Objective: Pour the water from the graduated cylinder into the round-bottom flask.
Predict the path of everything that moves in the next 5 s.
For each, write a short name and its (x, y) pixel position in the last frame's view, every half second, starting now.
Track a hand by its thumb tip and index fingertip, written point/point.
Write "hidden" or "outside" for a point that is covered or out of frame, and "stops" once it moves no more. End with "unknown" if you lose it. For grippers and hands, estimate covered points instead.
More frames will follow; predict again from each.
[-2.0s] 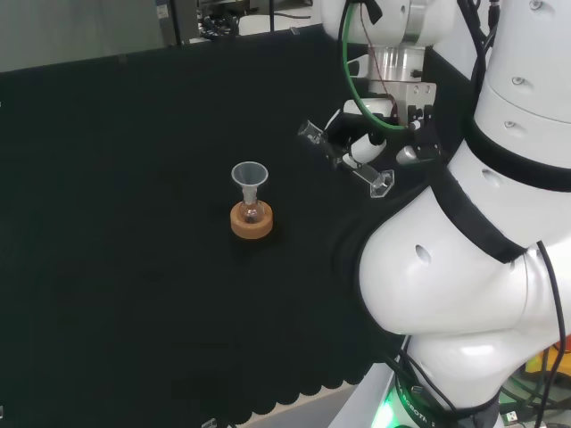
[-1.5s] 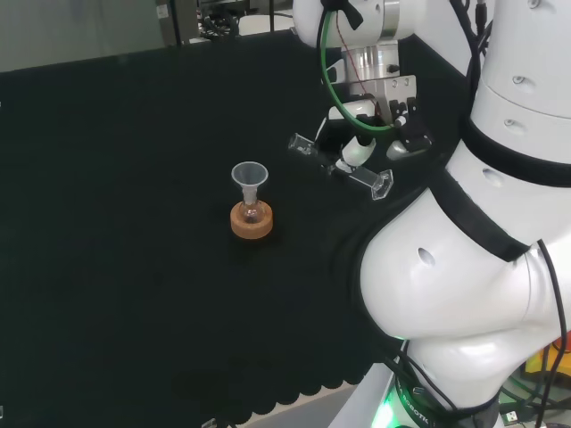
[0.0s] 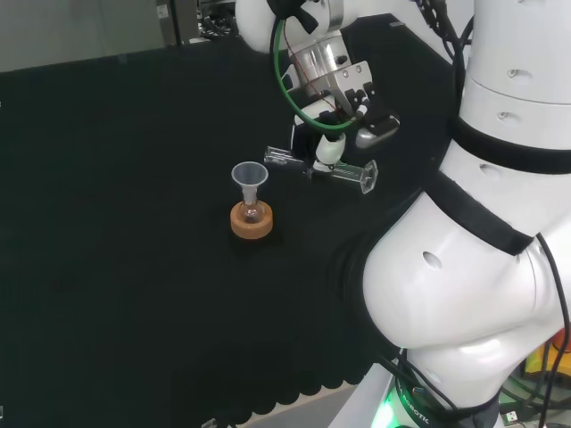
clear graduated cylinder: (319, 166) (316, 166) (314, 164) (310, 164) (303, 164) (301, 163) (307, 160) (313, 157) (313, 156) (307, 157) (302, 158)
five-fingered robot hand: (314, 175)/(302, 157) (310, 175)/(296, 157) (308, 174)/(295, 156) (303, 175)/(288, 158) (297, 176)/(281, 159) (295, 175)/(278, 158) (301, 172)/(284, 155) (307, 169)/(290, 153) (307, 168)/(289, 152) (301, 170)/(284, 153) (296, 171)/(279, 155)

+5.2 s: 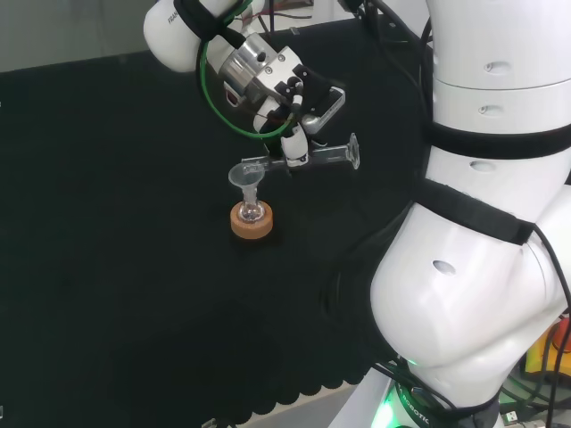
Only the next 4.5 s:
five-fingered robot hand: (294, 171)/(277, 155) (294, 172)/(277, 155) (294, 172)/(277, 155) (294, 174)/(277, 155) (296, 177)/(278, 158) (296, 180)/(277, 160) (298, 179)/(279, 160) (300, 176)/(282, 156) (299, 169)/(283, 149) (297, 163)/(284, 141)

